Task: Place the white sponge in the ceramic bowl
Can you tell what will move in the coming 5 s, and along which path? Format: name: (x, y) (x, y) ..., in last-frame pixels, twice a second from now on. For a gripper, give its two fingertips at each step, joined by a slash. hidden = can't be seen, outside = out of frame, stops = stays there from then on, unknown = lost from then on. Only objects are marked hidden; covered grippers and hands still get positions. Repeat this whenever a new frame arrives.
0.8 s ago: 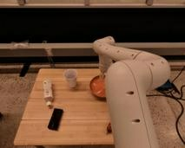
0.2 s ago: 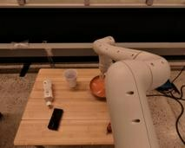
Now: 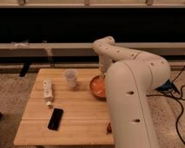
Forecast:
robot's right gripper: (100, 81)/(114, 79) (100, 81)/(114, 79) (100, 81)/(114, 79) (100, 81)/(114, 79) (101, 81)/(116, 79) (112, 82)/(128, 81) (119, 88)/(136, 89) (113, 95)/(129, 94) (111, 97)/(126, 95) (108, 98)/(123, 96) (108, 97)/(122, 94)

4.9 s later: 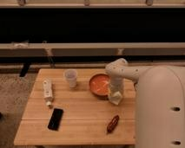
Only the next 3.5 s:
white sponge: (116, 98) (116, 98) (116, 98) (117, 98) (118, 95) (113, 88) (109, 84) (105, 80)
robot's right gripper: (108, 98)/(122, 95) (110, 94)/(124, 94) (110, 94)/(124, 95) (114, 95)/(122, 97) (119, 93)/(120, 93) (112, 85)/(113, 85) (102, 75)/(111, 75) (95, 75)/(112, 73)

